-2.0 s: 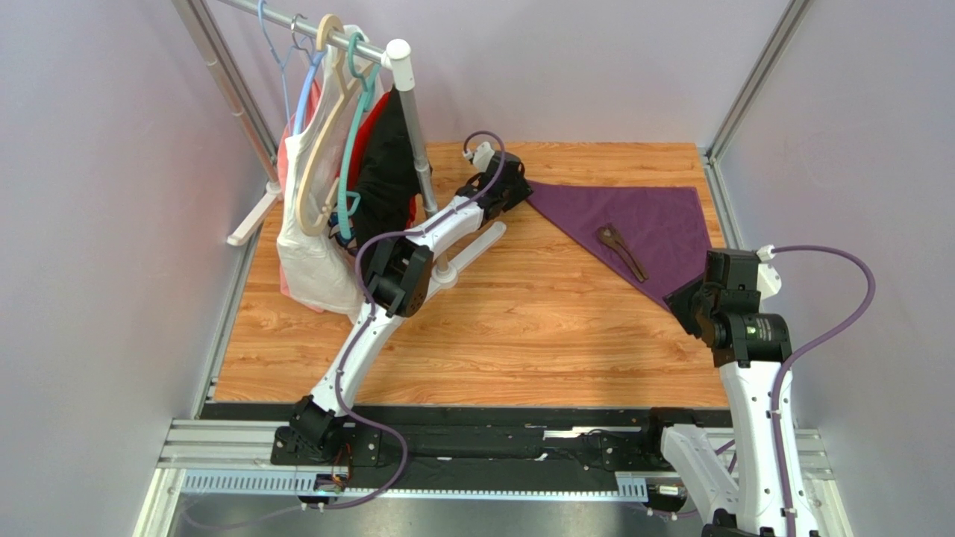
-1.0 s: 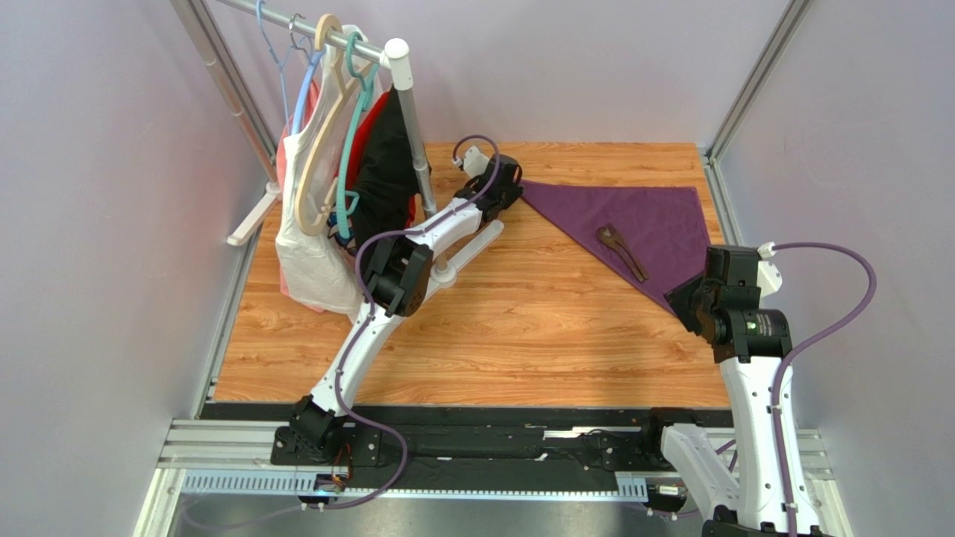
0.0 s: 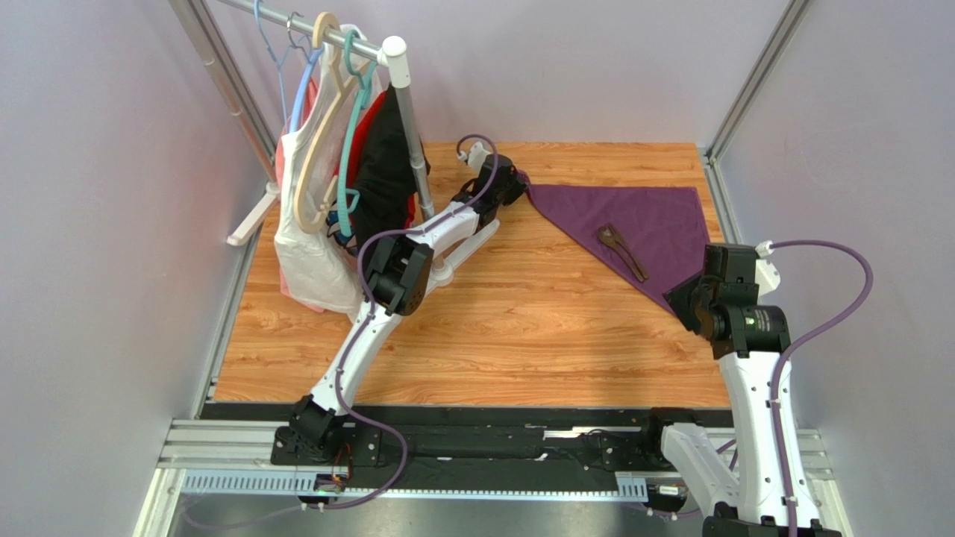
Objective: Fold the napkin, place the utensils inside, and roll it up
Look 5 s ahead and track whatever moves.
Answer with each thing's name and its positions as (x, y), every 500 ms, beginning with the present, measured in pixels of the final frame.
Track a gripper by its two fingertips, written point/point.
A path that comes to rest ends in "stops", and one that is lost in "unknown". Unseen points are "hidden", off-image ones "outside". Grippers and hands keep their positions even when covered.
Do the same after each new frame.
purple cloth napkin: (649, 240) (649, 240) (651, 242) (655, 245) (659, 248) (664, 249) stops
robot's left gripper: (524, 180)/(524, 180) (543, 182)/(543, 182) (556, 194)/(556, 194) (580, 211)/(580, 211) (600, 226)/(600, 226) (617, 238)/(617, 238) (627, 247)/(627, 247) (636, 264)/(636, 264) (641, 265)/(641, 265) (647, 270)/(647, 270) (640, 269)/(657, 271)
robot's right gripper: (670, 296)/(676, 305) (669, 300)/(675, 308) (665, 301)/(672, 308) (660, 304)/(666, 311) (659, 307)/(665, 314) (658, 312)/(665, 319) (659, 316)/(665, 323) (659, 321)/(666, 328) (660, 329)/(667, 336) (661, 333)/(667, 340) (665, 338)/(671, 345)

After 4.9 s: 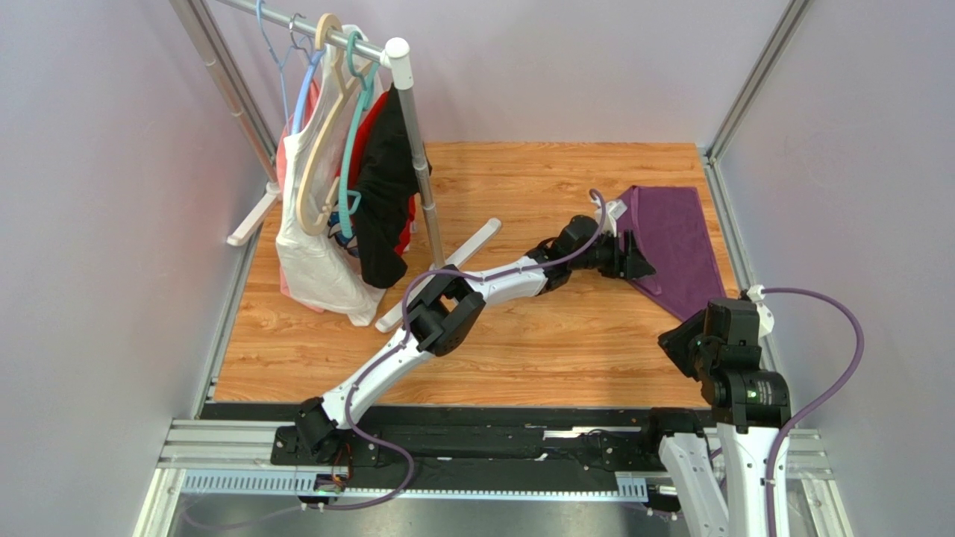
robot's left gripper: (641, 269)/(657, 272) (580, 227)/(602, 232) (519, 237)/(541, 242) (517, 248)/(539, 253) stops
robot's right gripper: (663, 338)/(670, 345) (683, 313)/(699, 333) (724, 342)/(727, 358) (748, 369)/(748, 383) (753, 364)/(752, 375) (750, 361)/(748, 372) (754, 349)/(752, 361) (746, 356)/(743, 369) (746, 360)/(744, 370) (747, 362)/(747, 363) (756, 349)/(756, 349)

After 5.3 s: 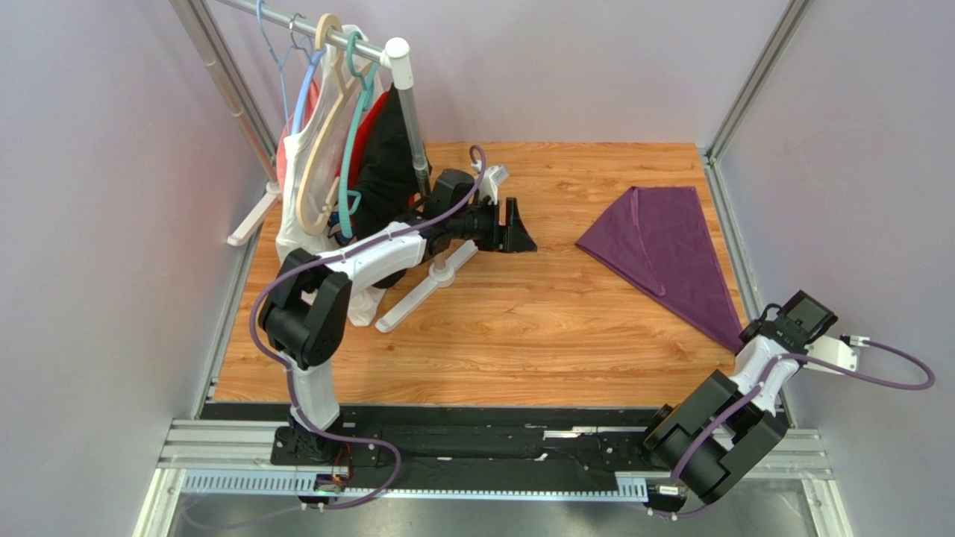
purple cloth napkin: (668, 255) (668, 255) (668, 255) (668, 255) (668, 255) (667, 254) (663, 251) (656, 243) (649, 237) stops
robot's right gripper: (763, 338)/(763, 338) (752, 343)/(751, 353) (749, 350)/(748, 367) (754, 353)/(753, 368) (756, 357)/(755, 362) (767, 346)/(767, 346) (744, 285)/(744, 285) (694, 213)/(694, 213) (636, 193)/(636, 193) (611, 202)/(611, 202) (593, 217)/(593, 217)

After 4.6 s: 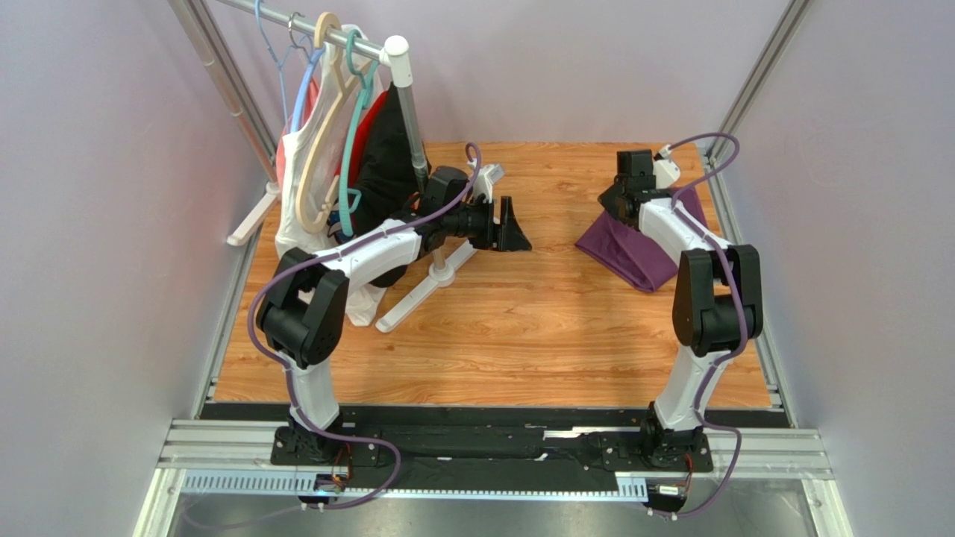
purple cloth napkin: (648, 236) (648, 236) (648, 236) (648, 236) (648, 236) (648, 236) (647, 237) (646, 238) (645, 241) (635, 253) (608, 273)
robot's right gripper: (609, 204)/(609, 204) (592, 218)/(592, 218) (595, 226)/(595, 226) (584, 223)/(601, 233) (655, 253)/(673, 271) (652, 275)/(667, 294) (651, 285)/(663, 301) (655, 290)/(662, 298) (657, 293)/(658, 294) (632, 309)/(633, 309) (601, 332)/(601, 332)

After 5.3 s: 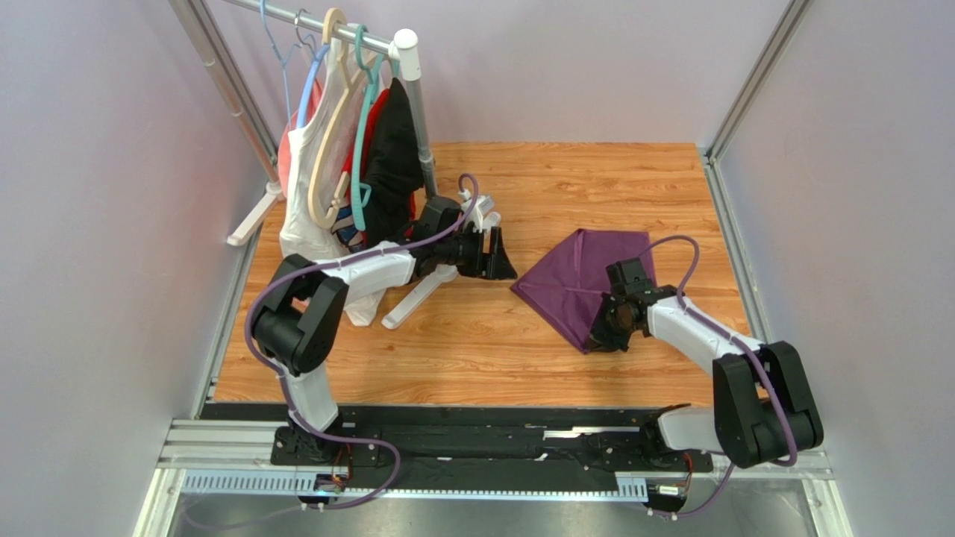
purple cloth napkin: (586, 285) (567, 307) (567, 309) (567, 309) (567, 309) (567, 309) (567, 309) (566, 309) (567, 309) (565, 310) (559, 314)
robot's left gripper: (496, 272)/(516, 275) (479, 307)/(500, 315) (472, 311)/(495, 318) (479, 314)/(501, 320) (489, 312)/(506, 315) (497, 318)/(500, 318) (494, 320)/(496, 321) (496, 317)/(498, 317) (497, 317)/(498, 317) (496, 315)/(498, 315) (482, 315)/(499, 317)
robot's right gripper: (586, 347)/(587, 347) (576, 374)/(578, 375) (572, 359)/(596, 369) (574, 362)/(598, 372) (570, 357)/(593, 366) (558, 356)/(582, 358) (521, 357)/(547, 342) (515, 350)/(539, 330) (521, 346)/(541, 332) (523, 344)/(532, 338) (518, 343)/(520, 342)

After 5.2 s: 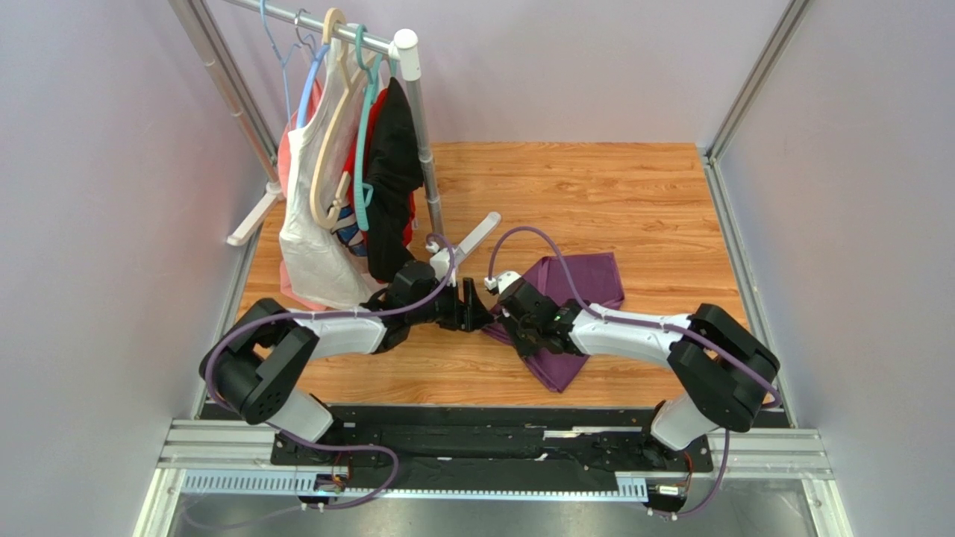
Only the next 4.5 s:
robot's left gripper: (475, 314)/(493, 317) (470, 319)/(487, 327) (479, 319)/(493, 333) (487, 323)/(499, 337) (487, 328)/(495, 337) (491, 332)/(492, 333) stops
robot's right gripper: (516, 345)/(518, 344) (508, 357)/(510, 356) (503, 356)/(505, 356) (504, 354)/(505, 353) (505, 352)/(506, 352) (505, 351)/(506, 351) (502, 349)/(509, 349) (508, 338)/(526, 333) (504, 360)/(528, 340) (500, 362)/(522, 340)

